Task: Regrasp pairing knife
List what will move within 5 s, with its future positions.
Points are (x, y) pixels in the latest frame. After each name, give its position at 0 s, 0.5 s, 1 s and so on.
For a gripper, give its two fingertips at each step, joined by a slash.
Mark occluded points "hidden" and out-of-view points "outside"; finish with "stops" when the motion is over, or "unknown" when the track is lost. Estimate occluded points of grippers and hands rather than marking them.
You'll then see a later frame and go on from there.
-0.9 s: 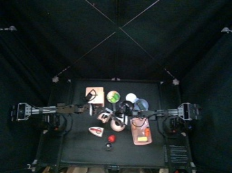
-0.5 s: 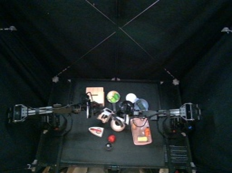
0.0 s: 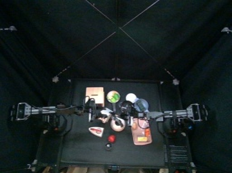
robot's left gripper: (105, 109)/(105, 117) (108, 109)/(107, 117) (107, 103)/(109, 112) (102, 97)/(106, 105) (115, 98)/(116, 107) (107, 102)/(107, 111) (108, 110)/(107, 119) (113, 112)/(112, 121) (114, 112)/(113, 120) (114, 114)/(114, 118) (114, 114)/(114, 118)

